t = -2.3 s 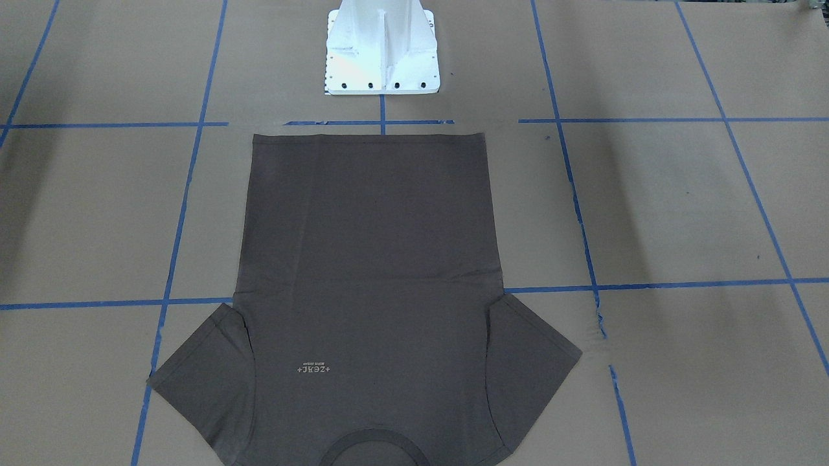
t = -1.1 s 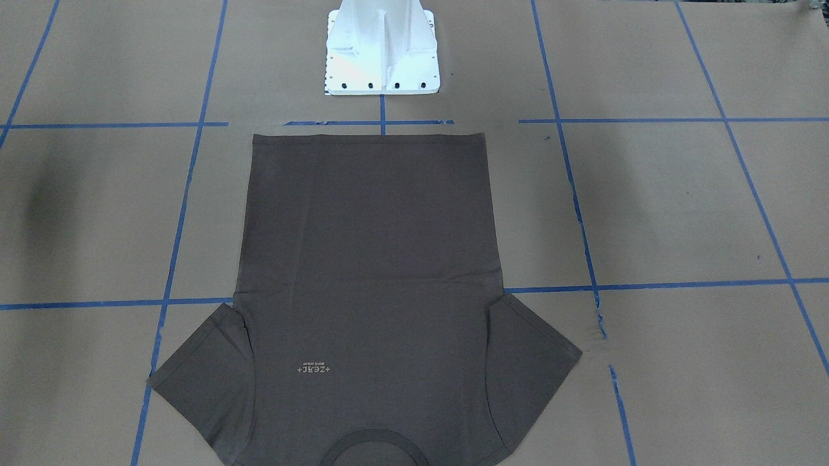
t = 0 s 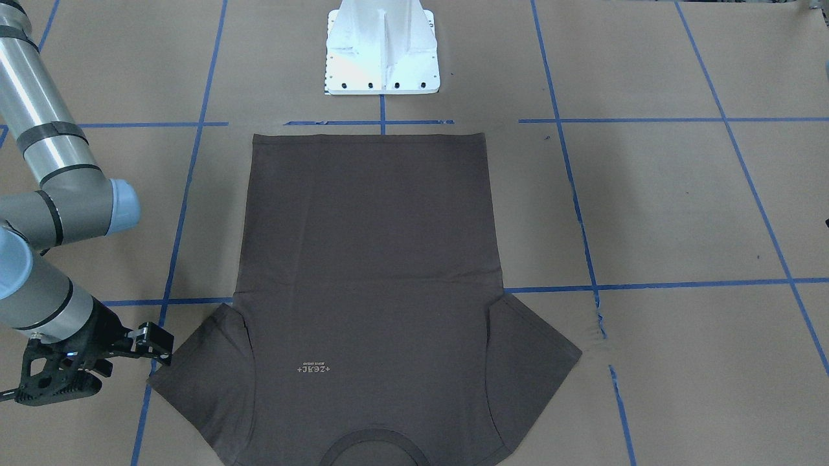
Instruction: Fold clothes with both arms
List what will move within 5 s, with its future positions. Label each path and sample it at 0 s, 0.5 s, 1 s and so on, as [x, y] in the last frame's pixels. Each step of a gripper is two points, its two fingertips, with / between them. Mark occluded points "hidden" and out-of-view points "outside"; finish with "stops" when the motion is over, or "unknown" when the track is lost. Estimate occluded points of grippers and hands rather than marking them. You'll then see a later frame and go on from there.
robot's right gripper: [166, 361]/[111, 371] [172, 365]/[118, 373] [179, 370]/[126, 378] [176, 373]/[126, 380] [169, 377]/[146, 381] [162, 380]/[162, 380] [168, 378]/[150, 381] [179, 373]/[127, 381] [179, 372]/[127, 379] [176, 375]/[146, 379] [175, 376]/[175, 376]

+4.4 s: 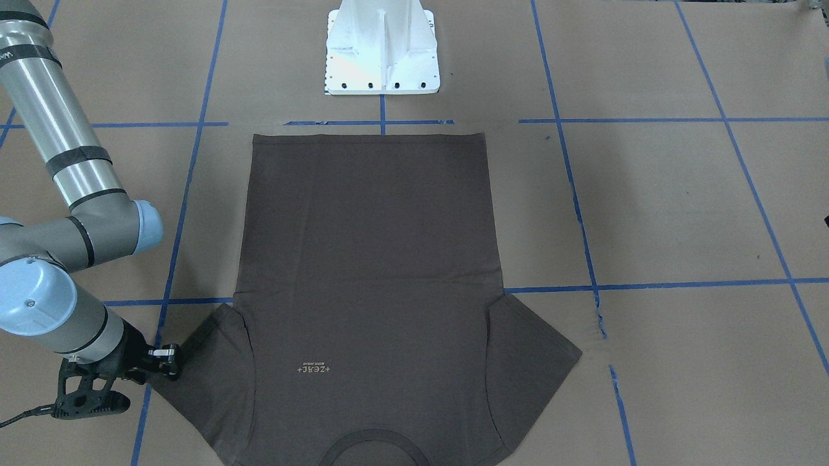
robot's left gripper: outside outside outside outside outside/[827, 233] [739, 262]/[685, 252] [641, 309]/[594, 310] [600, 337]/[555, 345] [596, 348]/[552, 356] [599, 351]/[555, 359] [592, 349]/[549, 356]
robot's right gripper: [177, 375]/[142, 379] [171, 376]/[170, 376] [232, 370]/[231, 370] [305, 360]/[302, 360] [330, 349]/[293, 359] [314, 299]/[261, 309] [267, 245]/[212, 253] stops

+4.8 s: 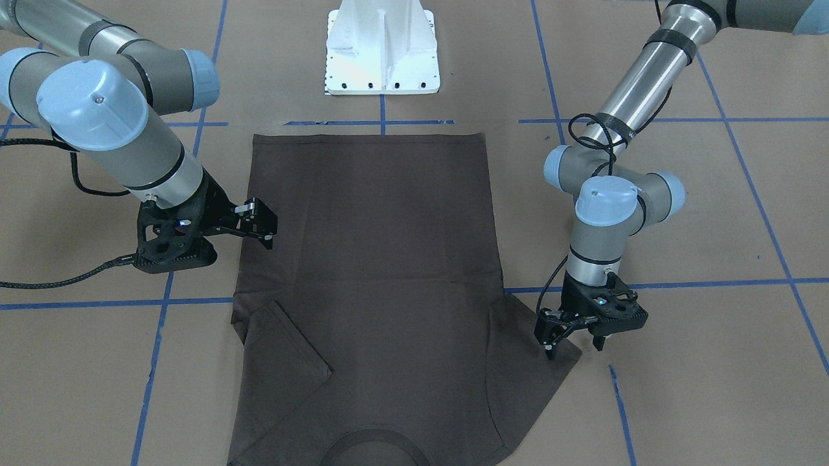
robot's left gripper: [594, 349]/[550, 357] [585, 352]/[553, 357] [577, 355]/[557, 358] [559, 360]/[558, 360] [502, 365]/[501, 365] [441, 359]/[439, 360] [438, 349]/[406, 355] [463, 275]/[412, 277] [522, 196]/[472, 191] [531, 176]/[480, 169] [532, 176]/[482, 169]
robot's right gripper: [269, 245]/[214, 253] [268, 245]/[214, 253] [267, 245]/[213, 254] [266, 246]/[212, 254] [265, 246]/[210, 254] [265, 245]/[210, 254] [263, 246]/[208, 254] [257, 226]/[205, 233] [271, 164]/[228, 165] [272, 141]/[234, 139] [275, 137]/[237, 136]

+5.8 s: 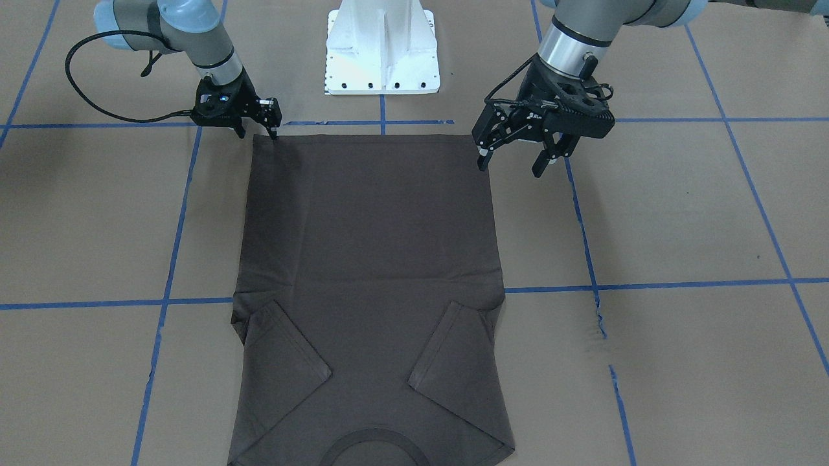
robot's left gripper: [533, 176]/[482, 169] [533, 177]/[483, 171] [533, 178]/[483, 172] [534, 179]/[484, 173] [537, 179]/[488, 173] [514, 140]/[474, 145] [485, 121]/[454, 132] [493, 127]/[463, 140] [495, 130]/[466, 143] [494, 131]/[467, 144] [487, 135]/[472, 142]
robot's right gripper: [274, 138]/[245, 137] [274, 137]/[246, 136] [272, 137]/[251, 136] [264, 138]/[260, 138] [265, 137]/[264, 137] [268, 133]/[267, 133] [266, 136]/[265, 136] stops

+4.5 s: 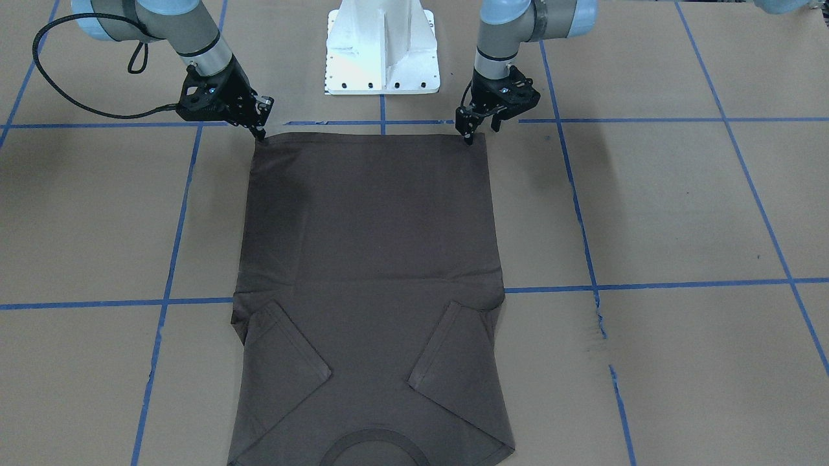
dark brown T-shirt: [370, 309] [370, 309] [373, 301] [378, 288] [383, 271] [389, 232] [393, 238] [397, 259] [401, 279] [401, 287] [401, 289]
robot's left gripper: [494, 131]/[468, 144] [487, 135]/[473, 142] [479, 136]/[475, 138] [472, 131]/[471, 132] [475, 84]/[474, 84] [470, 44]/[469, 44] [488, 75]/[487, 76] [513, 125]/[512, 126] [534, 196]/[533, 197] [560, 262]/[560, 263] [553, 286]/[552, 287]
robot's right gripper: [263, 138]/[262, 138] [262, 138]/[262, 138] [262, 139]/[261, 139] [262, 137]/[262, 137] [256, 104]/[255, 104] [252, 63]/[251, 63] [275, 111]/[275, 111] [271, 190]/[270, 190] [268, 250]/[267, 250] [263, 302]/[262, 302] [269, 324]/[268, 323]

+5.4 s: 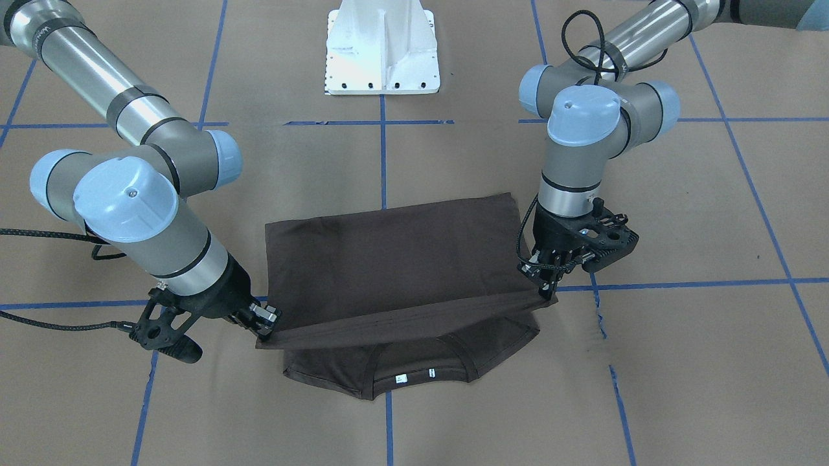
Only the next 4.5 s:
dark brown T-shirt: [400, 291] [400, 292] [401, 293] [402, 295] [403, 295] [403, 295] [403, 295] [390, 283] [376, 269] [363, 256]
robot's left gripper: [547, 296]/[546, 296] [554, 304]/[553, 305] [553, 306]/[552, 307] [553, 307]/[548, 310] [564, 292]/[526, 313] [559, 283]/[518, 305] [556, 279]/[516, 301] stops
robot's right gripper: [267, 334]/[266, 334] [270, 348]/[269, 348] [275, 351]/[275, 351] [279, 349]/[274, 348] [288, 327]/[250, 317] [291, 254]/[251, 249] [287, 235]/[256, 231] [275, 239]/[264, 238] [267, 234]/[267, 234] [253, 178]/[253, 178]

